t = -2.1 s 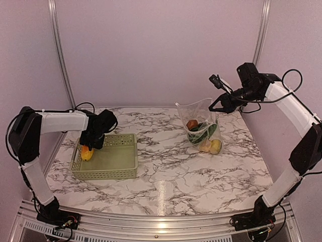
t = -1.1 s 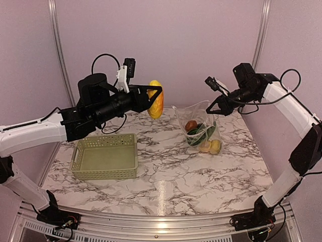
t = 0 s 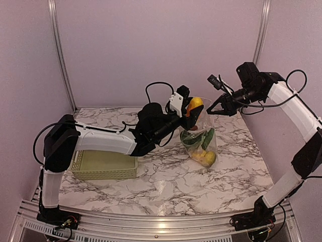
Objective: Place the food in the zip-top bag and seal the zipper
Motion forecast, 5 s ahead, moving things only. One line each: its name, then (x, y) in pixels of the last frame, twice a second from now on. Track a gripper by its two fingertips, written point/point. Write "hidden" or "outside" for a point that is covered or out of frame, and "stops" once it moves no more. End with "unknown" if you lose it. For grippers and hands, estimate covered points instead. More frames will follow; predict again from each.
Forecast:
yellow-orange mango: (194, 109) (192, 124) (188, 133) (183, 143) (183, 143) (182, 144) (179, 137) (167, 133) (164, 135) (161, 137) (159, 141)
clear zip-top bag: (198, 132) (198, 133) (196, 137) (193, 142) (193, 142) (193, 143) (188, 137) (176, 134) (174, 135) (172, 134) (169, 137)
reddish-brown potato: (192, 129) (191, 131) (188, 138) (183, 148) (183, 149) (182, 150) (176, 145) (164, 144) (161, 145) (154, 148) (150, 153)
leafy green vegetable: (192, 140) (192, 140) (191, 148) (191, 155) (191, 155) (190, 157) (188, 149) (176, 145) (174, 146) (175, 146) (173, 150)
green cucumber: (208, 139) (208, 139) (205, 145) (203, 151) (204, 150) (202, 150) (199, 144) (187, 143) (185, 144) (185, 138) (183, 142)
yellow lemon: (209, 158) (211, 157) (212, 159) (211, 166) (212, 166) (208, 164) (204, 165) (189, 164) (187, 163) (184, 161) (183, 164)
robot's left gripper: (192, 100)/(203, 107) (188, 94)/(205, 106) (152, 90)/(170, 107) (154, 119)/(165, 136) (161, 128)/(166, 138) (174, 128)/(175, 132) (164, 120)/(164, 120) (157, 112)/(157, 112) (154, 113)/(154, 113) (150, 112)/(150, 112) (153, 118)/(153, 118)
robot's right gripper: (207, 112)/(207, 112) (207, 112)/(207, 112) (206, 116)/(206, 116) (206, 121)/(206, 121) (205, 121)/(205, 121) (203, 122)/(203, 122) (203, 116)/(203, 115) (198, 118)/(198, 111) (180, 137)/(180, 129) (194, 123)/(194, 123) (191, 129)/(191, 120)

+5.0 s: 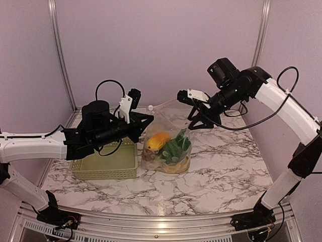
yellow-orange mango: (158, 141) (155, 139) (154, 137) (154, 140) (155, 144) (155, 145) (155, 145) (155, 144) (155, 146) (156, 149) (156, 150)
clear zip-top bag: (169, 137) (165, 138) (165, 135) (165, 137) (166, 140) (167, 141) (167, 141) (167, 140) (167, 143) (167, 149) (167, 150)
reddish-brown potato: (150, 153) (147, 150) (145, 148) (146, 153) (147, 158) (148, 159) (148, 159) (148, 159) (148, 160) (148, 162) (148, 163)
robot's left gripper: (153, 118)/(153, 118) (146, 115)/(146, 115) (148, 111)/(148, 111) (141, 113)/(152, 117) (137, 115)/(147, 124) (153, 120)/(158, 127) (150, 116)/(152, 119) (151, 117)/(151, 117) (152, 121)/(152, 121) (155, 128)/(155, 128) (155, 128)/(155, 128)
robot's right gripper: (189, 129)/(189, 120) (177, 134)/(176, 121) (172, 125)/(173, 112) (167, 117)/(167, 117) (170, 124)/(170, 124) (171, 125)/(171, 125) (171, 125)/(171, 125) (171, 125)/(171, 125) (168, 114)/(168, 109) (152, 130)/(150, 122) (152, 127)/(151, 122)

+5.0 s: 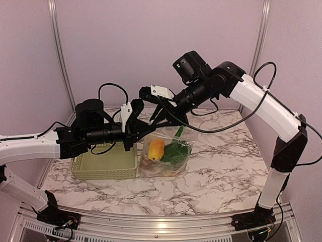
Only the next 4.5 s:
yellow-orange mango: (156, 150) (156, 150) (155, 150) (153, 148) (152, 147) (154, 145) (167, 126) (169, 130) (165, 158) (164, 165)
clear zip-top bag: (167, 150) (167, 150) (166, 150) (165, 147) (165, 145) (167, 143) (179, 123) (181, 129) (178, 150) (178, 156)
reddish-brown potato: (148, 163) (148, 163) (147, 163) (146, 162) (147, 161) (148, 159) (162, 138) (167, 129) (163, 141) (162, 145)
leafy green vegetable: (175, 154) (175, 154) (174, 154) (170, 153) (170, 152) (172, 149) (184, 128) (186, 130) (180, 151) (178, 156)
green cucumber: (181, 144) (181, 144) (181, 146) (180, 143) (180, 141) (181, 139) (192, 121) (190, 126) (187, 142) (187, 146)
yellow lemon: (178, 166) (178, 166) (178, 166) (177, 166) (177, 166) (179, 163) (190, 142) (191, 126) (189, 133) (189, 135)
robot's left gripper: (155, 128)/(155, 128) (155, 129)/(155, 129) (149, 127)/(149, 127) (144, 123)/(144, 123) (142, 123)/(142, 123) (142, 123)/(142, 123) (161, 99)/(161, 99) (155, 120)/(159, 124) (128, 108)/(143, 118) (93, 104)/(114, 106)
robot's right gripper: (152, 127)/(152, 122) (154, 125)/(154, 124) (160, 123)/(160, 121) (179, 118)/(179, 117) (197, 116)/(197, 115) (202, 117)/(202, 116) (210, 93)/(210, 92) (212, 128)/(212, 124) (213, 128)/(215, 118) (215, 110)/(229, 99)

